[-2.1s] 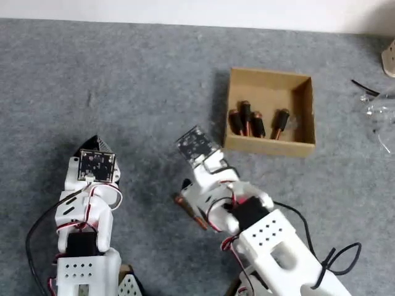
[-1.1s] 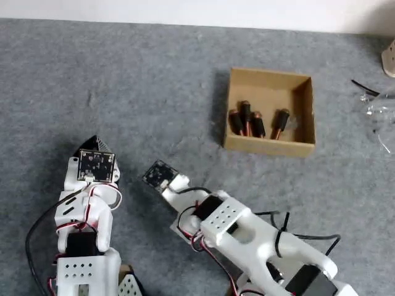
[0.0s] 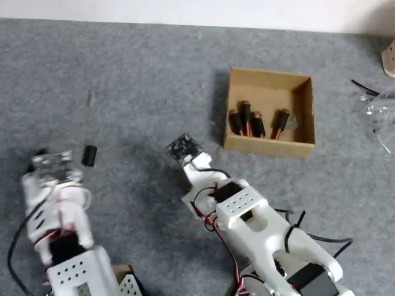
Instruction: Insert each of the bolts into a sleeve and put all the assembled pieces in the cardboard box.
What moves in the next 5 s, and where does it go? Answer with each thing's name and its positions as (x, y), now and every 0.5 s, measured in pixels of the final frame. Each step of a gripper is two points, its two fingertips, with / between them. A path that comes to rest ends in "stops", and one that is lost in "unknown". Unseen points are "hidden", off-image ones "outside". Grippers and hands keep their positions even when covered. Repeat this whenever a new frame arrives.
copper bolt: (199, 204) (209, 204) (209, 204) (214, 199) (221, 193) stops
left gripper: (43, 150)/(48, 151) outside outside (4, 225)/(8, 221) (22, 189)/(35, 188) (59, 166)/(81, 170) (75, 155)/(101, 162) (78, 152)/(102, 160) (80, 154)/(99, 158) (80, 153)/(93, 157) (107, 144)/(119, 150)
right gripper: (193, 195)/(199, 191) (202, 194)/(208, 190) (202, 194)/(208, 190) (212, 187)/(218, 184) (237, 176)/(244, 175) (259, 171)/(266, 171) (265, 170)/(272, 170) (266, 169)/(273, 168) (266, 169)/(273, 168) (266, 169)/(273, 168) (270, 168)/(276, 168)

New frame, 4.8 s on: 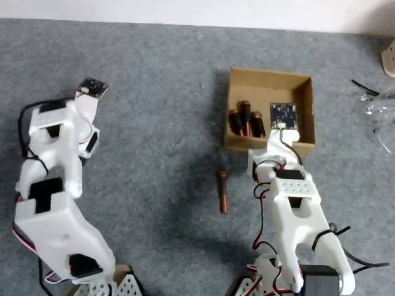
copper bolt: (223, 192) (223, 192) (223, 192) (223, 192) (223, 192) (223, 192) (221, 192) (197, 178) (155, 165) (115, 184) (115, 186)
left gripper: (77, 152)/(90, 157) (152, 132)/(164, 139) (155, 140)/(170, 150) (159, 147)/(178, 160) (184, 163)/(206, 171) (202, 176)/(226, 180) (209, 180)/(226, 184) (187, 167)/(198, 167) (139, 156)/(151, 150) (91, 180)/(112, 168) (90, 184)/(120, 166)
right gripper: (266, 169)/(273, 168) (275, 168)/(282, 168) (278, 167)/(285, 168) (280, 166)/(287, 168) (284, 167)/(291, 169) (286, 167)/(293, 170) (286, 167)/(293, 170) (286, 167)/(293, 170) (286, 167)/(293, 170) (286, 167)/(293, 170) (278, 168)/(286, 169)

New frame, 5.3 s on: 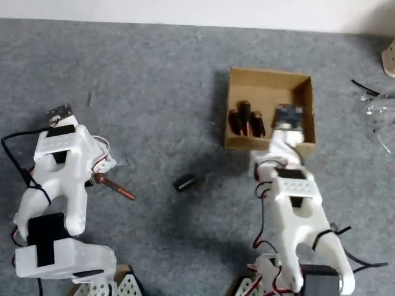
right gripper: (267, 168)/(275, 168) (210, 173)/(221, 164) (186, 184)/(196, 168) (182, 189)/(192, 170) (181, 189)/(189, 171) (181, 187)/(188, 171) (180, 187)/(185, 171) (177, 187)/(180, 170) (176, 186)/(179, 170) (177, 182)/(180, 168) (185, 179)/(190, 167)

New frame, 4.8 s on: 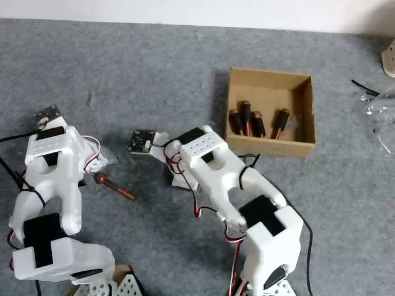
right gripper: (178, 179)/(181, 166) (197, 179)/(203, 168) (216, 179)/(225, 170) (230, 177)/(242, 169) (228, 169)/(240, 162) (228, 170)/(240, 163) (229, 173)/(240, 165) (230, 176)/(242, 169) (229, 171)/(241, 164) stops

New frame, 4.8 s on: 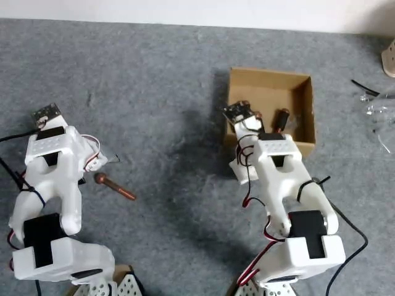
copper bolt: (115, 186) (115, 186) (115, 186) (115, 186) (115, 186) (115, 186) (120, 188) (121, 187) (122, 185) (125, 180) (127, 165)
black sleeve: hidden hidden hidden hidden (243, 179) (245, 161) stops
left gripper: (83, 183)/(119, 160) (83, 183)/(119, 160) (83, 183)/(119, 160) (83, 183)/(119, 160) (84, 183)/(120, 160) (90, 181)/(123, 160) (97, 186)/(112, 177) (105, 187)/(118, 179) (113, 187)/(124, 182) (119, 183)/(129, 180) (121, 164)/(131, 162)
right gripper: (233, 172)/(244, 165) (230, 170)/(241, 163) (229, 171)/(241, 164) (232, 171)/(244, 164) (238, 182)/(250, 177) (238, 164)/(251, 159) stops

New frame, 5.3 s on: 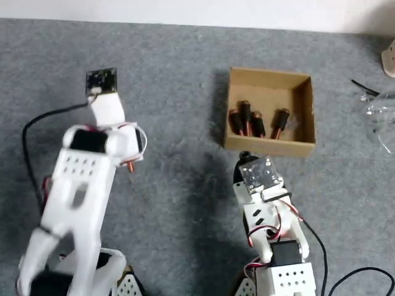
copper bolt: (126, 151) (115, 154) (119, 144) (116, 140) (105, 139) (102, 139) (118, 124) (161, 134) (182, 147) (180, 147) (187, 156)
black sleeve: (246, 158) (246, 158) (246, 158) (237, 158) (214, 158) (196, 164) (190, 167) (191, 168) (193, 167) (196, 166) (196, 167)
left gripper: (119, 146)/(129, 143) (111, 155)/(122, 152) (116, 142)/(126, 139) (113, 137)/(122, 134) (101, 137)/(110, 133) (98, 136)/(108, 131) (110, 124)/(124, 118) (151, 134)/(167, 129) (173, 146)/(188, 143) (172, 146)/(187, 143) (180, 154)/(192, 152)
right gripper: (238, 162)/(252, 157) (238, 162)/(252, 157) (238, 162)/(252, 157) (229, 161)/(243, 155) (207, 161)/(219, 152) (188, 166)/(200, 156) (182, 171)/(195, 159) (182, 171)/(195, 160) (184, 170)/(197, 159) (187, 170)/(199, 157) (187, 171)/(199, 158)

